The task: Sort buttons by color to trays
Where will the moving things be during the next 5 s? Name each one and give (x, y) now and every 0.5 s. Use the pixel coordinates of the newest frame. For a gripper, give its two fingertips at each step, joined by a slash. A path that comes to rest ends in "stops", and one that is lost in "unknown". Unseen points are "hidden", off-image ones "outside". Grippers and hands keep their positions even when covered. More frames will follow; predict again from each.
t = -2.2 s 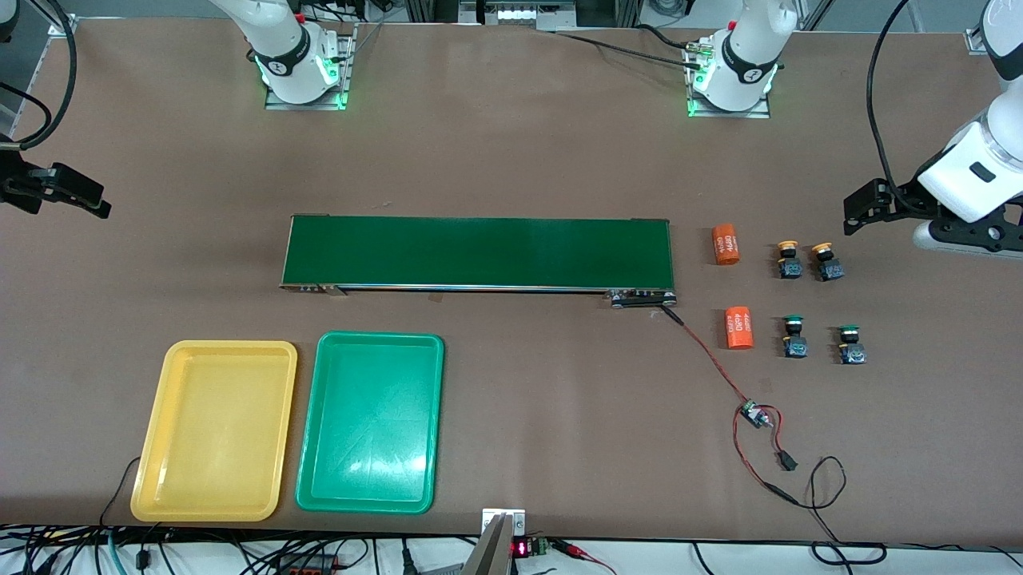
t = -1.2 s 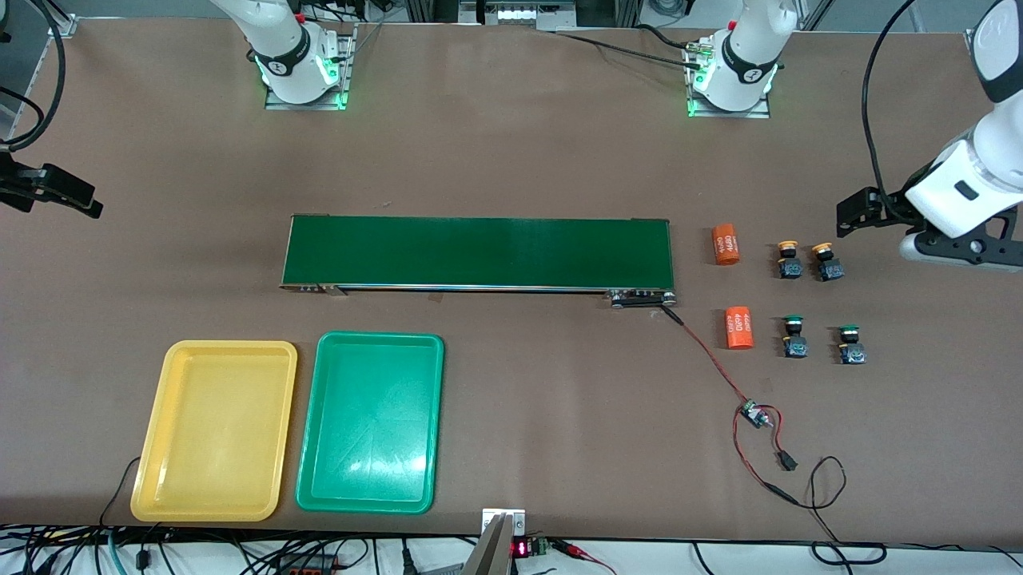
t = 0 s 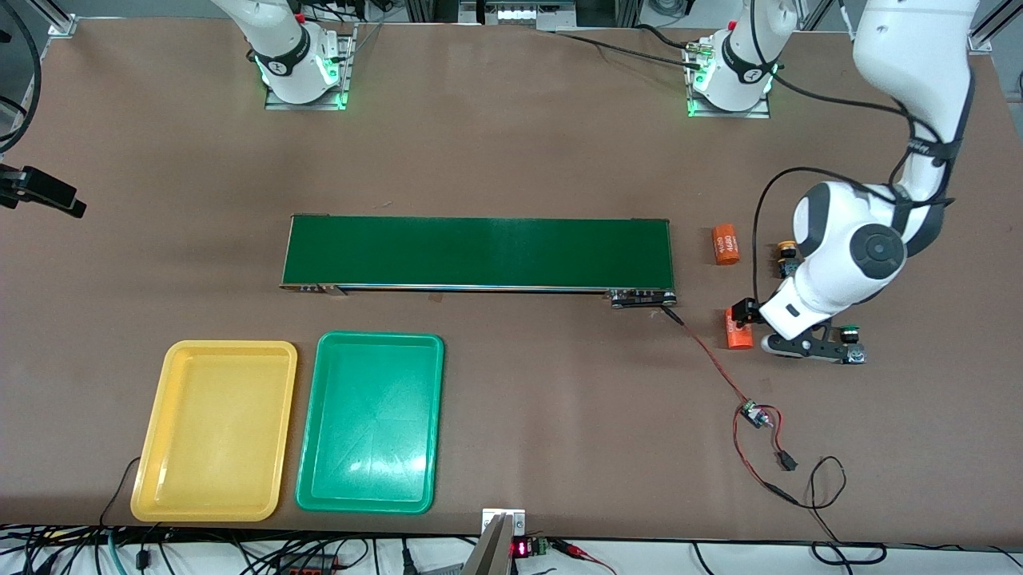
orange cylinder: (739, 327) (739, 327) (736, 321) (721, 297) hidden (603, 249) (596, 249) (587, 249) (577, 248) (567, 248) (557, 248)
green push button: hidden hidden hidden (794, 335) (794, 335) (794, 335) (794, 335) (794, 335) (794, 335) (794, 335) (761, 317)
robot's left gripper: (738, 324)/(783, 330) (726, 325)/(758, 329) (731, 323)/(755, 327) (679, 281)/(699, 298) (618, 252)/(626, 275) (602, 233)/(606, 257) (637, 238)/(649, 281) (740, 284)/(773, 317) (780, 330)/(828, 339) (786, 359)/(829, 363) (772, 339)/(801, 343)

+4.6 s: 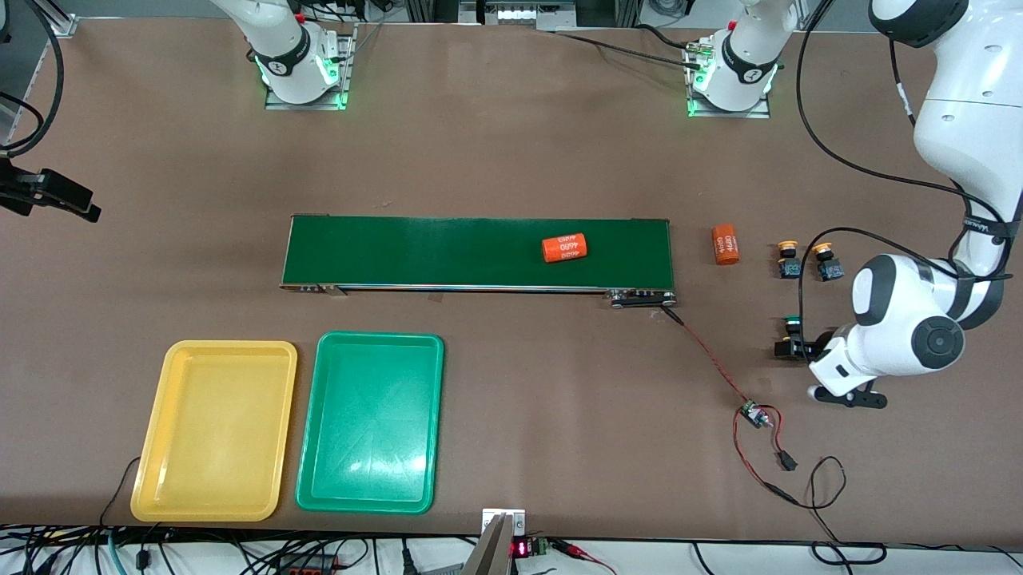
orange cylinder: (564, 248) (555, 248) (545, 248) (535, 248) (525, 248) (514, 247) (504, 247) (494, 246) (484, 246) (474, 246) (464, 246)
green push button: (794, 335) (751, 311) (708, 286) (656, 261) (613, 246) (610, 248) (601, 248) (591, 248) (581, 248) (572, 248) (561, 248)
green push button: hidden hidden hidden (850, 343) (850, 343) (850, 343) (850, 343) (850, 343) (850, 343) (849, 342) (784, 310)
robot's left gripper: (779, 353)/(822, 358) (778, 336)/(799, 339) (744, 316)/(764, 320) (643, 259)/(663, 262) (606, 247)/(625, 249) (627, 258)/(672, 257) (749, 310)/(799, 303) (830, 349)/(880, 350) (837, 355)/(880, 358) (842, 354)/(861, 355) (805, 320)/(824, 321)

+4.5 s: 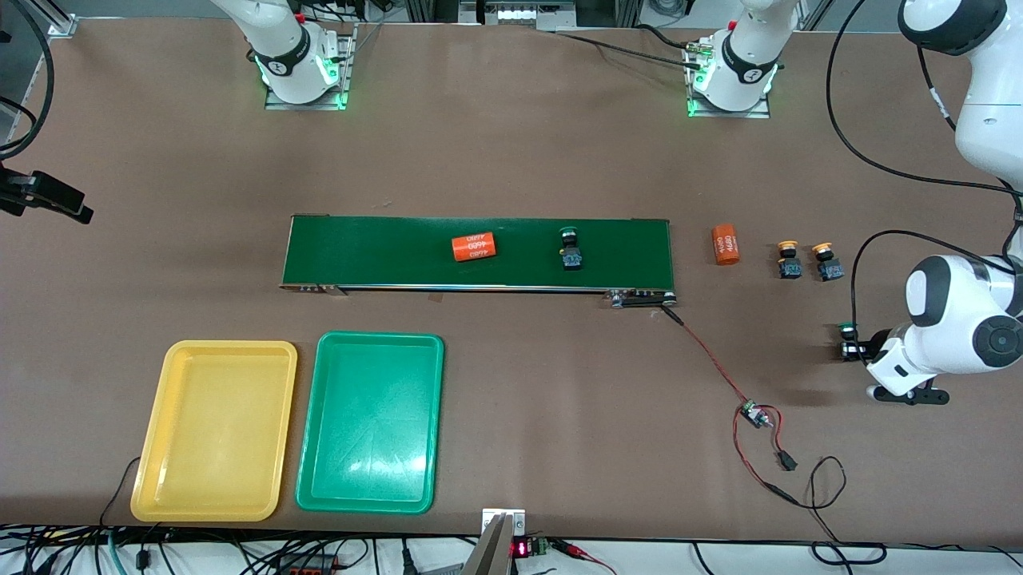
orange cylinder: (473, 246) (463, 246) (454, 246) (444, 246) (433, 246) (424, 246) (415, 246) (405, 246) (396, 246) (387, 246) (377, 246)
green push button: (571, 248) (560, 248) (550, 248) (541, 248) (532, 248) (522, 248) (512, 248) (503, 248) (494, 248) stops
green push button: (849, 342) (777, 307) (704, 272) (617, 251) (614, 251) (605, 251) (596, 251) (585, 251) (575, 251) (566, 251) (557, 251)
robot's left gripper: (840, 352)/(859, 353) (796, 317)/(815, 317) (691, 284)/(710, 287) (606, 262)/(624, 263) (606, 263)/(636, 264) (676, 281)/(722, 277) (723, 291)/(768, 288) (735, 282)/(778, 284) (717, 241)/(758, 241) (699, 243)/(734, 243) (715, 256)/(736, 256)
robot's right gripper: (25, 210)/(87, 218) (22, 213)/(85, 221) (18, 222)/(81, 230) (26, 225)/(86, 232) (22, 224)/(82, 232) (40, 233)/(98, 241) (117, 255)/(173, 258) (234, 260)/(288, 254) (330, 248)/(381, 238) (396, 251)/(444, 246) (435, 254)/(479, 251)

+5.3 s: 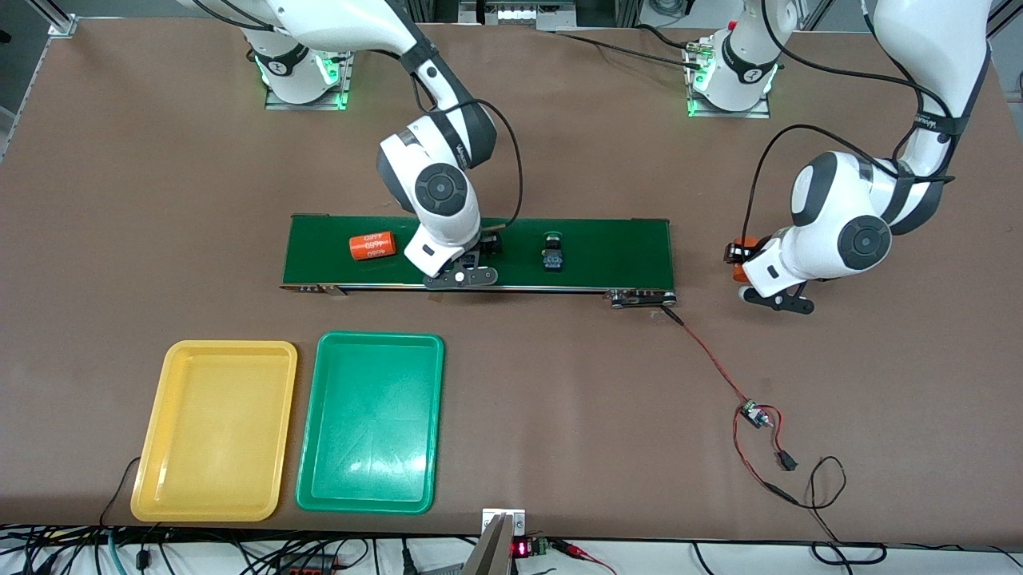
orange cylinder: (371, 246) (363, 246) (354, 247) (348, 244) hidden hidden (313, 244) hidden (292, 244) (282, 244) (264, 254)
orange cylinder: (745, 260) (724, 254) hidden (631, 247) (619, 245) (610, 244) (600, 244) (591, 244) (580, 246) (571, 246) (561, 246)
green push button: (489, 243) (494, 243) (453, 267) (366, 321) (348, 351) (353, 373) (356, 388) stops
green push button: (551, 251) (544, 251) (534, 251) (524, 251) (514, 251) (505, 250) (496, 249) (486, 249) (475, 249) (466, 248) (462, 248)
robot's left gripper: (729, 259)/(751, 263) (699, 249)/(717, 264) (663, 235)/(673, 256) (627, 235)/(635, 257) (654, 240)/(673, 281) (736, 260)/(774, 289) (799, 273)/(846, 280) (783, 271)/(826, 266) (779, 266)/(818, 266) (778, 260)/(796, 260) (775, 266)/(792, 268)
robot's right gripper: (441, 259)/(484, 255) (462, 259)/(482, 258) (438, 272)/(458, 273) (320, 334)/(340, 339) (334, 364)/(354, 368) (339, 387)/(358, 389) (335, 397)/(363, 399) (329, 360)/(377, 369) (371, 297)/(417, 304) (405, 251)/(452, 254) (420, 237)/(464, 238)

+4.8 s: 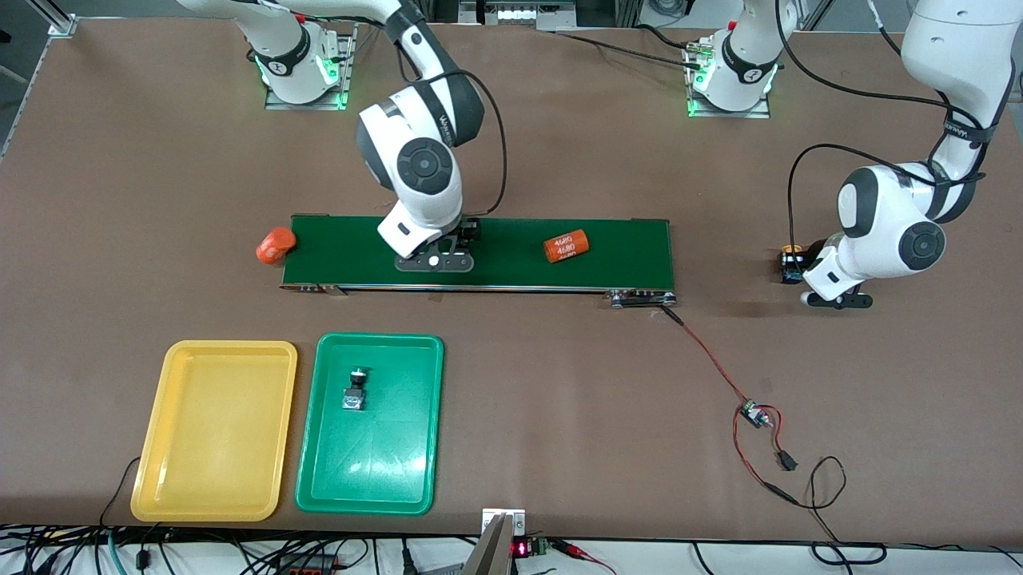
orange cylinder: (275, 244) (252, 265) (242, 272) stops
orange cylinder: (566, 246) (557, 246) (546, 246) (537, 246) (528, 246) (518, 246) (510, 246) (501, 246) (492, 245) (484, 244) (474, 244)
green push button: (462, 248) hidden (451, 251) (434, 270) (419, 312) (412, 360) (404, 379) (397, 385) stops
yellow push button: (791, 264) (755, 260) (695, 254) (635, 253) (612, 254) (605, 254) (597, 254) (589, 254) (580, 254) (572, 254) (562, 254)
yellow push button: hidden hidden (826, 262) (826, 262) (826, 262) (826, 262) (826, 262) (826, 262) (824, 261) (778, 257) (685, 250)
robot's left gripper: (780, 264)/(796, 265) (753, 262)/(771, 265) (681, 250)/(698, 255) (616, 253)/(636, 255) (645, 258)/(687, 256) (762, 279)/(802, 265) (804, 271)/(843, 261) (806, 268)/(843, 264) (822, 265)/(840, 263) (778, 265)/(797, 267) (674, 256)/(692, 257)
robot's right gripper: (416, 239)/(462, 241) (418, 240)/(462, 242) (423, 252)/(448, 254) (407, 276)/(426, 278) (377, 340)/(397, 342) (399, 382)/(418, 380) (382, 395)/(401, 392) (385, 393)/(404, 391) (370, 390)/(410, 388) (291, 376)/(343, 380) (163, 351)/(220, 367)

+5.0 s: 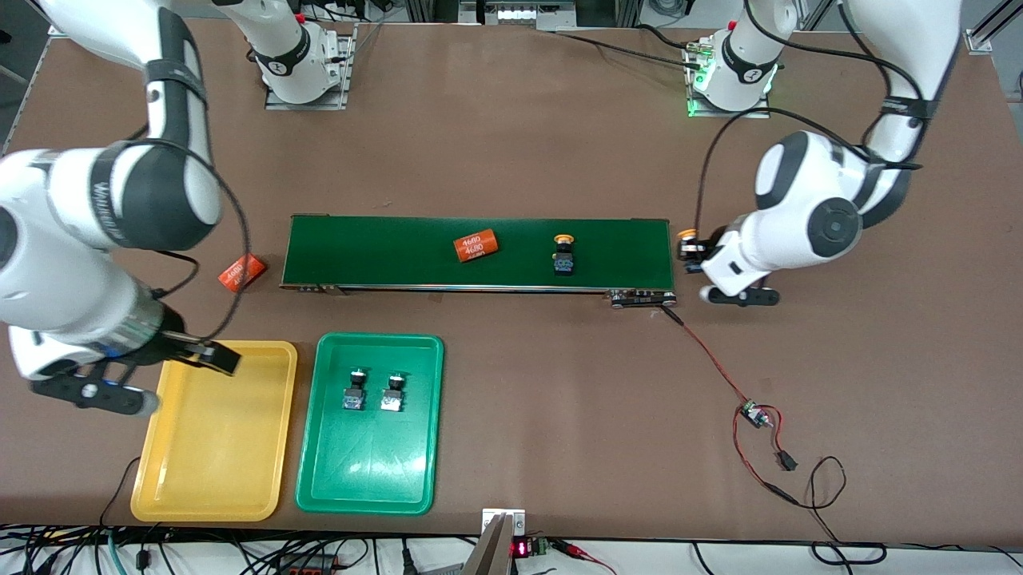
orange cylinder: (475, 244) (467, 244) (458, 244) (450, 244) (441, 244) (432, 244) (423, 244) hidden hidden (396, 244) (388, 244)
yellow push button: (563, 254) (554, 254) (546, 254) (537, 254) (529, 254) (519, 254) (510, 253) (502, 252) (496, 252) (492, 251) hidden
yellow push button: (689, 249) (623, 256) (616, 257) (608, 257) (599, 257) (589, 257) (581, 257) (572, 257) (564, 257) (555, 257) (546, 257)
robot's left gripper: (679, 256)/(698, 257) (617, 262)/(634, 264) (639, 264)/(681, 266) (766, 252)/(821, 254) (879, 227)/(945, 235) (864, 239)/(929, 247) (860, 228)/(925, 237) (863, 224)/(928, 233) (867, 220)/(932, 228) stops
robot's right gripper: (169, 353)/(226, 368) (119, 321)/(178, 339) (74, 318)/(135, 334) (77, 292)/(124, 307) (131, 272)/(182, 279) (216, 265)/(268, 266) (293, 259)/(344, 261) (380, 251)/(428, 258) (426, 245)/(473, 250) (445, 258)/(490, 255) (449, 257)/(493, 253)

